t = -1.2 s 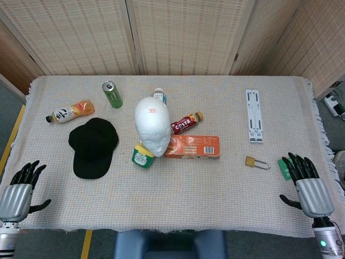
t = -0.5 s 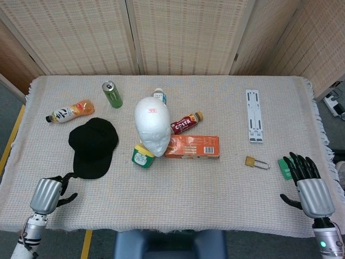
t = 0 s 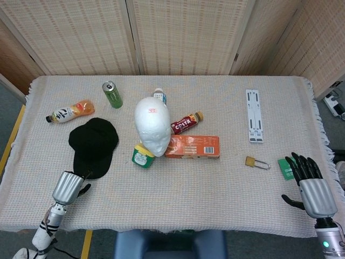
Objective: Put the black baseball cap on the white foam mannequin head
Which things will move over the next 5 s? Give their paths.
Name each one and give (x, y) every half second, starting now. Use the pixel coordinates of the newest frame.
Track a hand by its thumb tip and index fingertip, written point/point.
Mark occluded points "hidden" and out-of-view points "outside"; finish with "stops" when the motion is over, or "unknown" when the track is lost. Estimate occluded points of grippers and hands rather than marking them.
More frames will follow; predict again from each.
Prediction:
black baseball cap: (94, 147) (94, 147) (94, 146) (92, 138) (91, 129) (89, 121) (89, 101) (108, 76) (140, 82) (153, 101) (150, 117)
left robot hand: (89, 185)/(92, 173) (92, 181)/(93, 171) (88, 175)/(89, 166) (83, 165)/(82, 156) (78, 154)/(76, 145) (73, 139)/(70, 131) (68, 112)/(65, 105) (84, 88)/(81, 82) (119, 93)/(116, 88) (128, 111)/(125, 106) (125, 136)/(122, 126)
right robot hand: (282, 196)/(286, 157) (282, 199)/(285, 160) (281, 203)/(282, 164) (281, 205)/(281, 166) (281, 208)/(279, 167) (281, 209)/(279, 168) (283, 209)/(281, 168) (286, 206)/(286, 165) (289, 204)/(291, 163) stops

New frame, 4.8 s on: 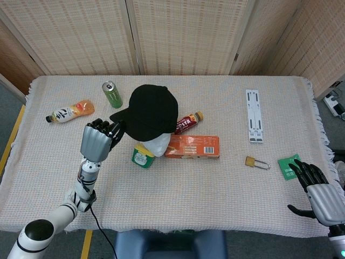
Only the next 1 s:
black baseball cap: (150, 112) (151, 125) (149, 129)
left robot hand: (124, 126)/(122, 121) (127, 152)/(123, 134) (100, 164)/(96, 132)

